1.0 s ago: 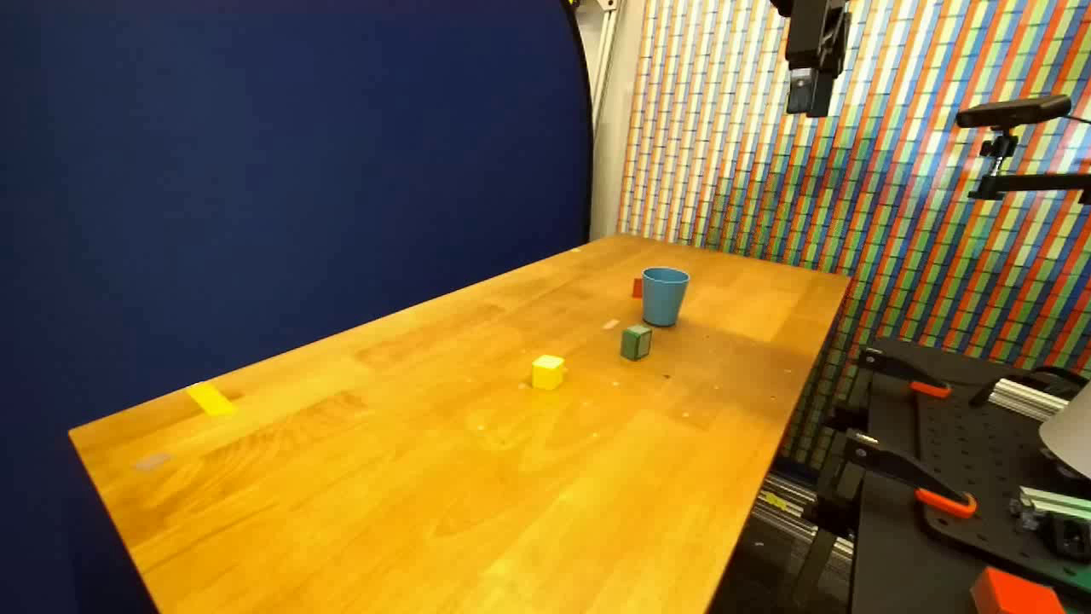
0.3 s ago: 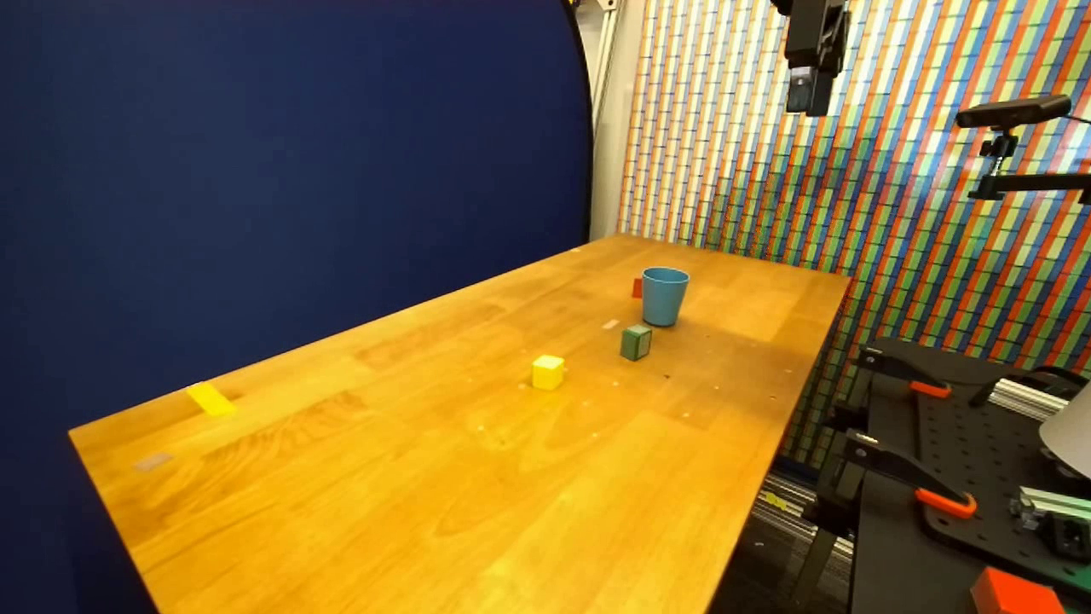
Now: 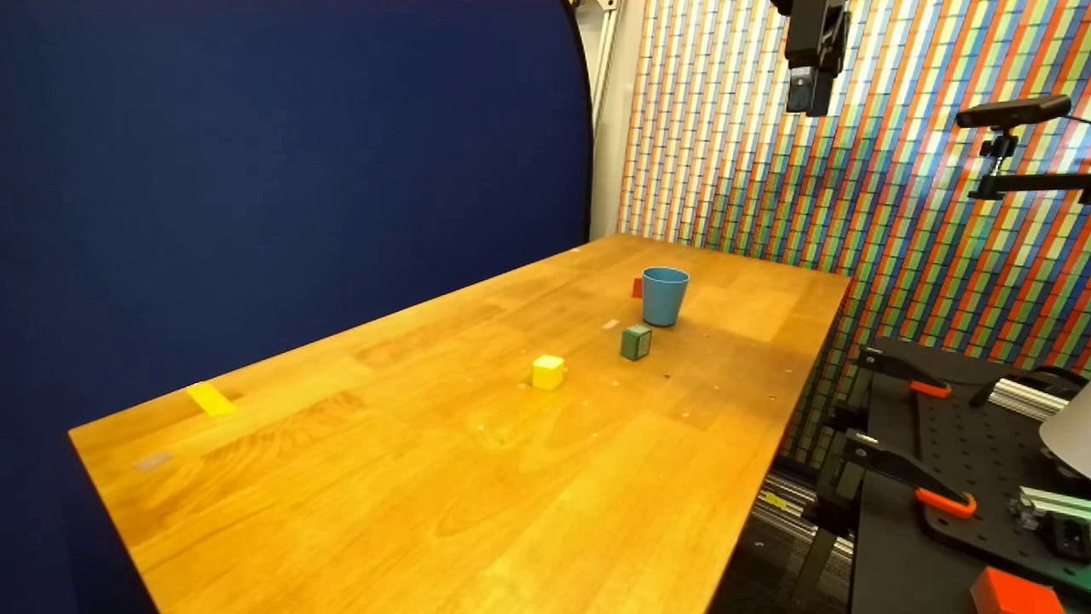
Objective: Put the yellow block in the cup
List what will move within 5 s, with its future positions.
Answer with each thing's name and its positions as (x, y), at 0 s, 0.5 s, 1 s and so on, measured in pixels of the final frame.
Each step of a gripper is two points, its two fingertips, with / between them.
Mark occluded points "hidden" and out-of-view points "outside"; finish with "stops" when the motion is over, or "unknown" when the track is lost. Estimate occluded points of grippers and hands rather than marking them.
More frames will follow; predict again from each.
yellow block: (547, 372) (547, 372) (547, 372) (547, 372) (547, 372) (550, 363) (567, 299) (600, 200) (659, 211) (686, 247) (680, 263)
gripper: (814, 116)/(798, 114) (779, 172)/(764, 174) (702, 306)/(690, 332) (634, 359)/(617, 398) (571, 372)/(549, 413) (553, 375)/(541, 397) (566, 304)/(554, 319) (605, 195)/(590, 207) (671, 212)/(655, 223) (697, 256)/(679, 266) (690, 270)/(666, 283)

